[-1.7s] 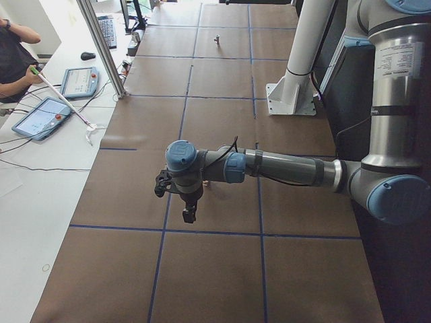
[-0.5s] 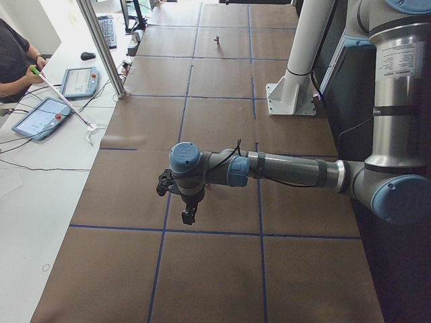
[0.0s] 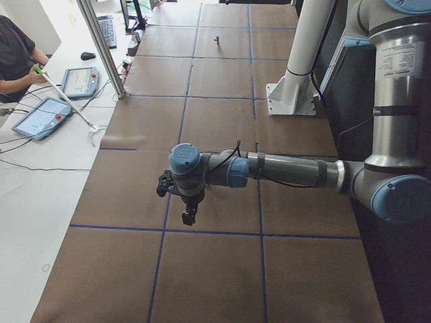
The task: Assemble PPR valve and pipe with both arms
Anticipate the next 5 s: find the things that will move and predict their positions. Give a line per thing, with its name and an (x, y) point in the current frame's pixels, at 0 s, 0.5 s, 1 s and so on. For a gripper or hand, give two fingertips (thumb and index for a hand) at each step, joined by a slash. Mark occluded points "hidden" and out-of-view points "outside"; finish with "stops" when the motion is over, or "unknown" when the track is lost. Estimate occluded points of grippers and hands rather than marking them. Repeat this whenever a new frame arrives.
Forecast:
white and brass PPR valve: (206, 178) (206, 178) (206, 178) (206, 178) (206, 178) (206, 178) (206, 178) (206, 178) (206, 178) (207, 158) (209, 125)
robot's left gripper: (193, 221)/(201, 199) (193, 220)/(202, 198) (192, 204)/(200, 184) (199, 181)/(203, 163) (205, 180)/(208, 163) (208, 180)/(210, 163) (208, 179)/(210, 163) (207, 179)/(210, 166) (206, 179)/(208, 168) (205, 172)/(206, 166) (200, 131)/(200, 125)

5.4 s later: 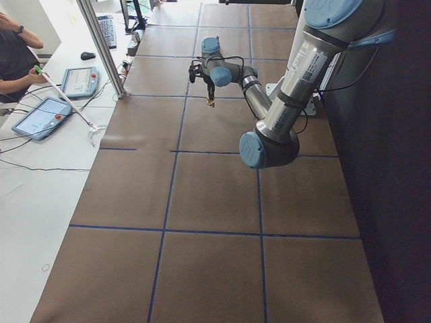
white and brass PPR valve: (211, 101) (213, 94) stops
hand on the right: (1, 18)/(0, 13) (1, 16)/(0, 12) (2, 14)/(0, 10) (2, 13)/(1, 8) (23, 53)/(21, 58) outside outside outside outside outside outside
robot's left gripper: (211, 100)/(211, 95) (213, 87)/(214, 83) (216, 89)/(216, 85) (216, 89)/(216, 85) (216, 90)/(216, 82) (216, 88)/(216, 77) stops
robot's right gripper: (227, 4)/outside (227, 4)/outside (227, 4)/outside (227, 4)/outside (227, 4)/outside (226, 5)/(223, 1) (221, 18)/(218, 14) (215, 33)/(214, 27) (216, 39)/(216, 33) (217, 40)/(217, 35) (218, 41)/(217, 38)

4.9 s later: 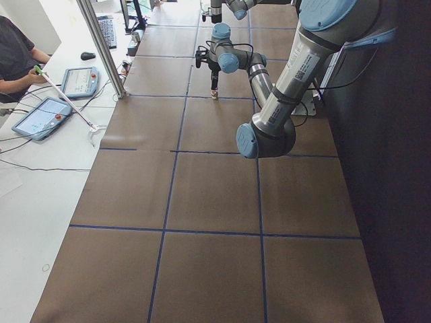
robot's left gripper: (213, 89)/(213, 76) (213, 89)/(214, 76) (214, 90)/(214, 77) (216, 98)/(216, 84) (218, 103)/(217, 89) stops
robot's right gripper: (217, 40)/(217, 37) (218, 41)/(218, 38) (217, 40)/(217, 39) (211, 51)/(212, 50) (214, 70)/(216, 69) (212, 79)/(215, 77) (213, 81)/(215, 79) (213, 81)/(215, 79) (213, 81)/(216, 79) (212, 82)/(217, 79) (209, 71)/(217, 68)

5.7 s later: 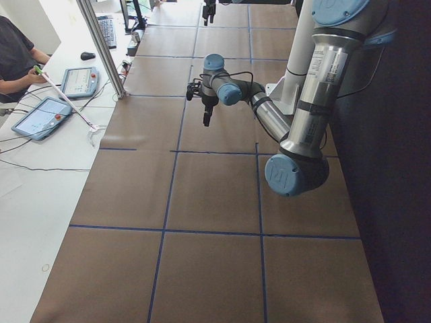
robot's left gripper: (207, 126)/(210, 112) (189, 154)/(198, 140) (173, 192)/(186, 173) (181, 218)/(193, 196) (197, 230)/(206, 207) (197, 229)/(207, 206) (194, 222)/(205, 200) (195, 222)/(205, 200) (195, 222)/(204, 199) (195, 220)/(204, 197) (195, 216)/(204, 193)
robot's right gripper: (206, 26)/(211, 23) (213, 6)/(214, 2) outside outside outside (222, 1)/outside (222, 2)/outside (219, 1)/outside outside stops

